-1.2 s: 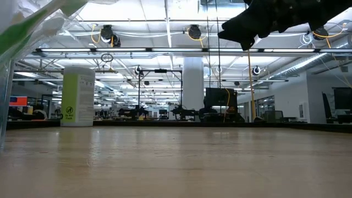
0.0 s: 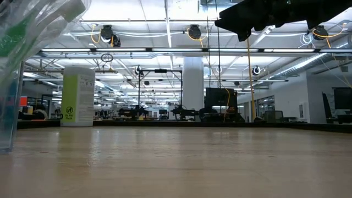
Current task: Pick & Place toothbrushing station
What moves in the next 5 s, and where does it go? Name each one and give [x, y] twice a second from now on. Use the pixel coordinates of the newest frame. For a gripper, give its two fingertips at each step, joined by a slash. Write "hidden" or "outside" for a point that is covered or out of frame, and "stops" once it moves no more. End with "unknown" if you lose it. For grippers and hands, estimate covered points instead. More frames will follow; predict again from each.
robot's left gripper: outside outside outside outside [98, 15]/[102, 2] [97, 47]/[98, 36] [89, 58]/[89, 48] [91, 63]/[89, 55] stops
robot's right gripper: [218, 12]/[216, 20] [218, 12]/[216, 20] [218, 11]/[216, 19] outside outside/[254, 6] [268, 1]/[263, 11] [276, 23]/[270, 32] [276, 38]/[270, 45] stops

